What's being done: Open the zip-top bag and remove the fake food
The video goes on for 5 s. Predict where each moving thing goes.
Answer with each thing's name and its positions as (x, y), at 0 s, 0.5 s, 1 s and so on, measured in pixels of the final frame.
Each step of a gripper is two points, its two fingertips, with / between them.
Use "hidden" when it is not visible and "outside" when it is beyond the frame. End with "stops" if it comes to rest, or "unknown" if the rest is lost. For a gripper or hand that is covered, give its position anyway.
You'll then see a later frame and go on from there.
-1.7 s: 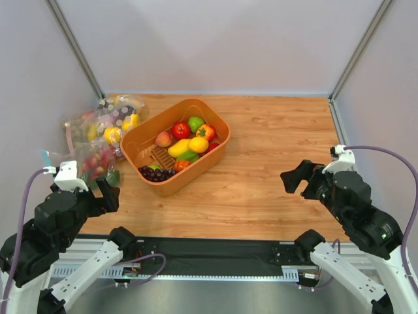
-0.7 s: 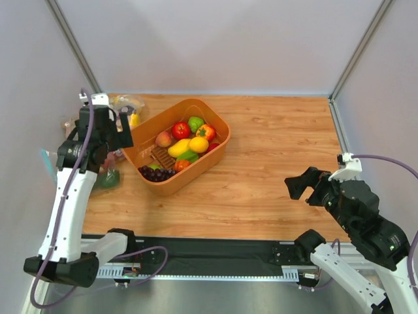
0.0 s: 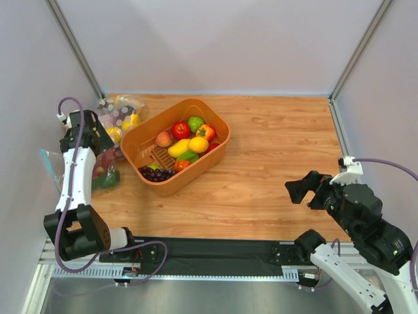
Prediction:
clear zip-top bag with blue seal: (85, 167) (85, 166) (89, 165) (91, 161) (110, 150) (146, 139) (195, 145) (234, 178) (234, 198) stops
fake orange: hidden hidden hidden hidden hidden (124, 153) (179, 143) (229, 160) (230, 178) stops
robot's left gripper: (84, 160)/(104, 147) (94, 158)/(101, 154) (95, 149)/(95, 149) (86, 149)/(86, 149) (85, 132)/(85, 132) (123, 111)/(123, 111) (219, 128)/(219, 128) (240, 199)/(240, 199) (216, 208)/(224, 225) (209, 185)/(226, 201) (214, 183)/(229, 195)
robot's right gripper: (287, 182)/(310, 185) (291, 183)/(314, 185) (291, 184)/(314, 186) (291, 185)/(314, 187) (291, 185)/(314, 187) (288, 183)/(312, 185) (296, 182)/(322, 186) (297, 183)/(322, 188) (291, 183)/(316, 188) (285, 185)/(309, 189) (276, 190)/(299, 192)

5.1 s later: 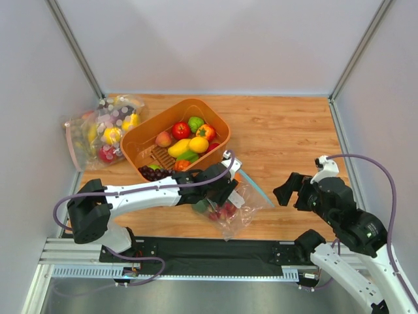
clear zip-top bag with blue seal: (233, 199) (225, 203) (225, 208) (226, 216) (227, 221) (226, 223) (236, 225) (244, 227) (246, 229) (241, 227) (238, 227)
fake orange: (231, 179) (224, 185) (224, 191) (227, 199) (229, 207) (227, 214) (234, 219) (242, 226) (247, 235) stops
robot's left gripper: (217, 187)/(227, 196) (215, 199)/(215, 199) (209, 208)/(209, 208) (212, 215)/(212, 215) (213, 219)/(213, 219) (203, 208)/(210, 219) (209, 187)/(220, 206) (224, 187)/(232, 206) (234, 199)/(235, 200) (223, 206)/(223, 206) (222, 209)/(222, 209)
robot's right gripper: (275, 190)/(298, 192) (260, 188)/(280, 188) (238, 187)/(254, 181) (229, 186)/(240, 181) (231, 188)/(232, 187) (233, 187)/(233, 187) (238, 191)/(238, 191) (240, 196)/(240, 196) (242, 201)/(242, 201) (245, 195)/(248, 188) (229, 196)/(235, 186)

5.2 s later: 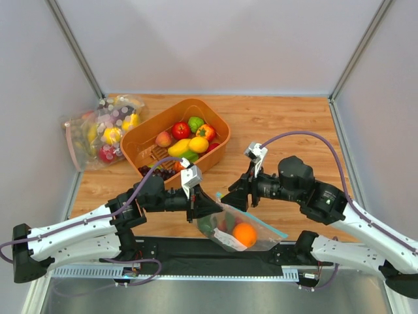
clear zip-top bag with blue seal: (238, 227) (238, 227) (238, 227) (238, 226) (238, 226) (238, 226) (239, 228) (235, 228) (228, 219) (226, 213) (218, 212)
fake orange: (244, 235) (244, 235) (244, 235) (243, 235) (243, 234) (243, 234) (244, 236) (239, 236) (234, 228) (233, 224) (226, 222)
robot's left gripper: (223, 209)/(223, 209) (222, 209)/(222, 209) (221, 209)/(221, 209) (221, 208)/(221, 208) (208, 196)/(213, 210) (223, 198)/(226, 211) (226, 206)/(226, 206) (220, 203)/(220, 203) (211, 194)/(211, 194) (201, 187)/(201, 187) (192, 184)/(192, 184)
robot's right gripper: (222, 198)/(228, 188) (218, 194)/(223, 188) (218, 194)/(222, 189) (219, 194)/(219, 194) (220, 194)/(220, 194) (219, 196)/(219, 195) (220, 196)/(220, 196) (219, 197)/(219, 197) (220, 197)/(220, 197) (221, 198)/(221, 198) (224, 199)/(224, 199)

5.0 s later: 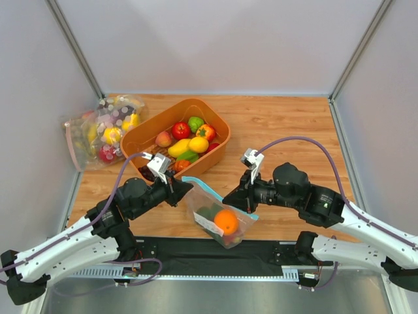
clear zip-top bag with blue seal: (218, 212) (210, 210) (206, 210) (210, 213) (223, 222) (226, 226) (226, 226) (227, 226) (227, 227) (227, 228) (228, 219)
fake orange: (226, 222) (221, 217) (218, 215) (221, 219) (229, 229) (233, 231) (236, 231) (236, 231) (236, 231) (238, 234) (239, 229)
robot's left gripper: (192, 184)/(192, 184) (182, 187)/(182, 187) (176, 189)/(176, 189) (181, 194)/(181, 194) (198, 209)/(198, 209) (199, 213)/(199, 213) (199, 213)/(199, 213) (200, 213)/(200, 213) (200, 213)/(200, 213) (201, 209)/(201, 209) (189, 192)/(197, 205)
robot's right gripper: (224, 199)/(224, 199) (233, 202)/(234, 201) (239, 203)/(239, 203) (236, 208)/(239, 204) (225, 204)/(235, 190) (213, 205)/(218, 197) (215, 210)/(220, 202) (219, 206)/(224, 199) (219, 209)/(223, 203) (211, 219)/(212, 218) (221, 201)/(221, 201)

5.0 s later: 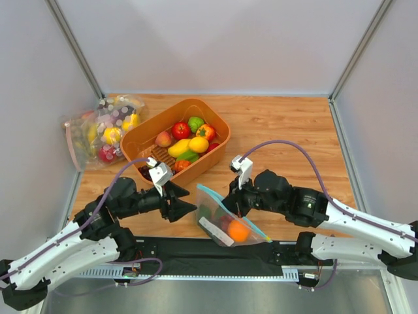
clear zip-top bag with blue seal: (228, 220) (234, 204) (235, 204) (233, 202) (229, 200) (234, 199) (241, 193) (240, 195) (238, 197) (238, 202) (241, 205)
fake orange: (239, 230) (243, 222) (245, 221) (240, 219) (232, 216) (237, 215) (245, 215) (245, 216) (244, 217) (248, 217) (249, 215)
robot's left gripper: (190, 193)/(197, 206) (200, 189)/(209, 199) (215, 199)/(226, 208) (218, 201)/(218, 201) (208, 196)/(208, 196) (210, 199)/(212, 200) (229, 188)/(235, 195) (243, 189)/(250, 196) (236, 202)/(243, 210) (235, 210)/(247, 224) (239, 207)/(254, 223)
robot's right gripper: (220, 203)/(220, 203) (238, 183)/(238, 183) (238, 182)/(238, 182) (247, 178)/(247, 178) (254, 177)/(254, 177) (257, 178)/(257, 178) (255, 178)/(255, 178) (251, 180)/(251, 180) (250, 181)/(250, 181) (251, 182)/(251, 182) (251, 185)/(251, 185)

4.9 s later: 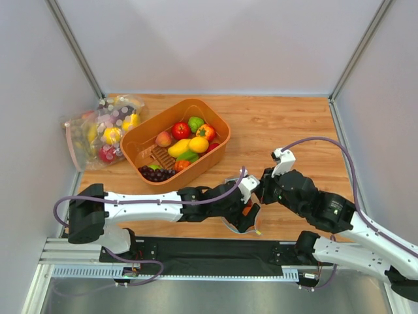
fake orange: (249, 215) (252, 215) (246, 213) (227, 198) (187, 160) (162, 144) hidden hidden (146, 154) stops
robot's left gripper: (239, 207)/(254, 223) (247, 212)/(256, 222) (239, 207)/(248, 219) (218, 192)/(229, 203) (177, 156)/(191, 164) (153, 143)/(167, 145) (150, 148)/(172, 151) (162, 151)/(181, 158) (198, 163)/(213, 181) (239, 189)/(252, 208) (232, 188)/(249, 202)
robot's right gripper: (251, 185)/(251, 185) (256, 188)/(256, 188) (259, 190)/(259, 190) (261, 193)/(261, 193) stops

